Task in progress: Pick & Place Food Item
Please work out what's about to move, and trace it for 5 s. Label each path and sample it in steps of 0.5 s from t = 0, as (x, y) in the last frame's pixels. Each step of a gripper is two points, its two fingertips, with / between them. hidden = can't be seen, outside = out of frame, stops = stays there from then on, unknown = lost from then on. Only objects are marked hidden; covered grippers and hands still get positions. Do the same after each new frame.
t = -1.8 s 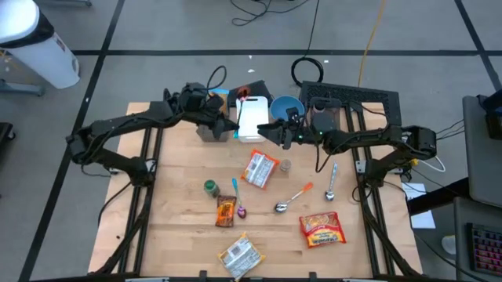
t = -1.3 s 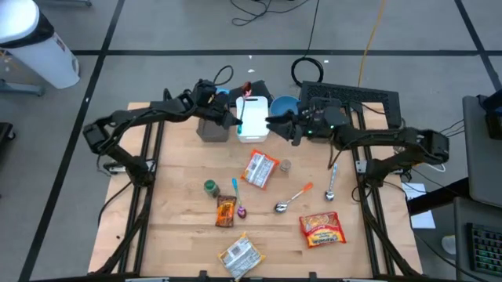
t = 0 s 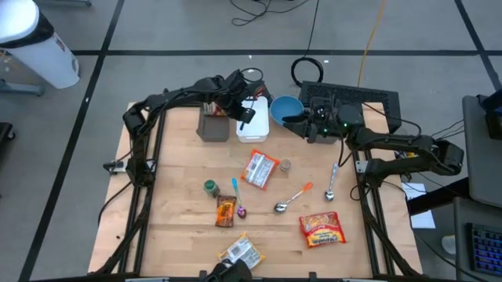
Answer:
pink spoon with teal handle: (251, 107) (251, 110) (250, 112) (250, 113) (250, 113) (251, 113) (252, 114) (252, 115) (253, 118) stops
robot's left gripper: (246, 120)/(247, 120) (247, 125)/(247, 125) (245, 127)/(246, 127) (245, 126)/(245, 126) (244, 125)/(245, 125) (245, 125)/(245, 125) (248, 126)/(248, 126) (245, 128)/(245, 128) stops

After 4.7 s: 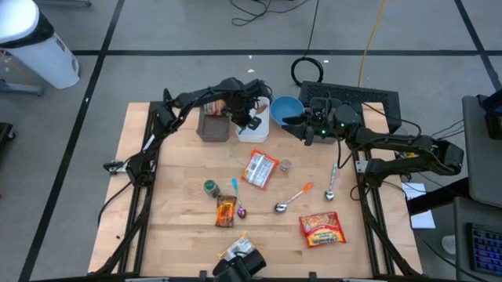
robot's left gripper: (243, 129)/(244, 130) (241, 128)/(246, 130) (248, 112)/(255, 115) (238, 85)/(243, 90) (228, 104)/(233, 111) (222, 152)/(223, 157) (215, 155)/(214, 160) (225, 153)/(223, 159) (221, 165)/(220, 171) (209, 167)/(209, 173) (203, 180)/(203, 186)
robot's right gripper: (282, 125)/(283, 120) (282, 125)/(283, 120) (282, 125)/(283, 120) (283, 119)/(285, 114) (283, 118)/(284, 116) (283, 117)/(287, 116) (283, 116)/(288, 115) (276, 123)/(280, 121) (270, 131)/(274, 129) (269, 132)/(271, 129) (268, 140)/(269, 137)

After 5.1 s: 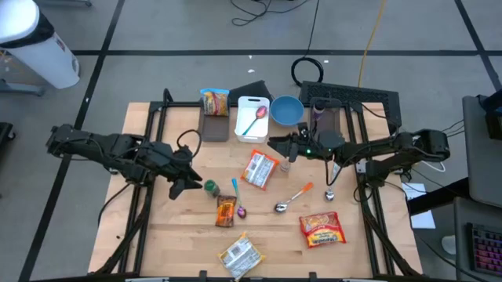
robot's left gripper: (203, 181)/(203, 188) (216, 193)/(216, 200) (235, 214)/(236, 220) (239, 222)/(242, 231) (238, 216)/(240, 225) (245, 220)/(247, 229) (244, 216)/(246, 225) (243, 212)/(245, 220) (243, 212)/(244, 220) (242, 212)/(243, 217) (243, 213)/(243, 213)
robot's right gripper: (268, 143)/(269, 139) (268, 161)/(267, 156) (283, 194)/(276, 186) (284, 203)/(278, 192) (290, 176)/(287, 166) (304, 163)/(303, 153) (301, 166)/(301, 156) (301, 166)/(301, 156) (301, 166)/(301, 156) (302, 167)/(301, 159) (309, 165)/(305, 159)

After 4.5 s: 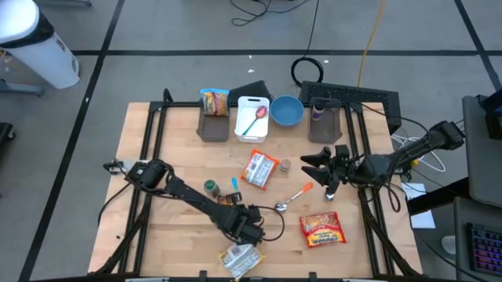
iridescent spoon with blue handle: (238, 198) (238, 193) (235, 195) hidden (238, 188) (251, 186) (254, 186) (256, 187) (259, 188) (261, 189) (265, 178)
robot's left gripper: (242, 212)/(243, 217) (243, 213)/(243, 213) (238, 208)/(238, 208) (243, 193)/(243, 193) (245, 193)/(245, 193) (253, 187)/(253, 187) (254, 184)/(254, 184) (253, 185)/(253, 185) (253, 184)/(253, 185) (255, 179)/(255, 180) (260, 162)/(260, 169)
robot's right gripper: (302, 167)/(301, 159) (309, 165)/(305, 159) (308, 166)/(305, 160) (307, 170)/(304, 163) (290, 192)/(288, 179) (274, 194)/(271, 181) (266, 196)/(261, 183) (261, 191)/(259, 183) (261, 189)/(261, 189) (260, 187)/(260, 187) (260, 184)/(260, 184)

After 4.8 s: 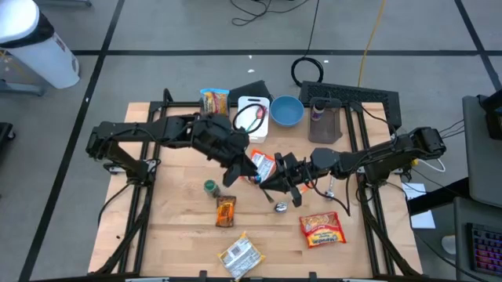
iridescent spoon with blue handle: (262, 187) (269, 164) (275, 145) (276, 144) (277, 141) (278, 139) (278, 139) (278, 140) (276, 139) (261, 128) (247, 117)
robot's left gripper: (258, 170)/(258, 175) (245, 142)/(245, 150) (240, 149)/(240, 160) (270, 160)/(271, 172) (276, 157)/(277, 167) (285, 159)/(285, 169) (285, 163)/(285, 165) (284, 166)/(284, 166) (283, 166)/(283, 166) (281, 163)/(281, 163) (250, 141)/(250, 141)
robot's right gripper: (260, 185)/(260, 185) (262, 179)/(262, 179) (275, 144)/(275, 144) (276, 141)/(276, 141) (277, 143)/(277, 143) (278, 141)/(278, 141) (278, 141)/(278, 141) (278, 142)/(278, 142) (278, 142)/(278, 141) (278, 142)/(275, 133) (278, 143)/(275, 132)

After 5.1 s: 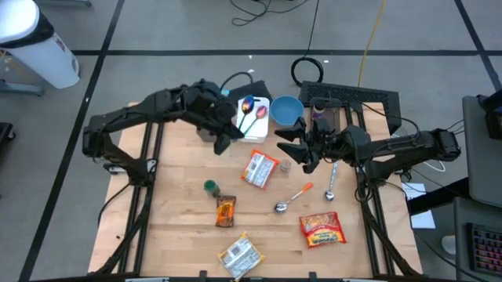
robot's left gripper: (245, 136)/(245, 136) (241, 131)/(242, 131) (237, 136)/(237, 136) (243, 143)/(243, 143) (243, 129)/(243, 129) (246, 122)/(246, 122) (249, 126)/(249, 126) (247, 128)/(247, 129) stops
robot's right gripper: (278, 143)/(275, 132) (274, 141)/(273, 132) (273, 137)/(274, 128) (271, 137)/(273, 128) (271, 133)/(275, 125) (286, 123)/(291, 116) (301, 125)/(306, 119) stops

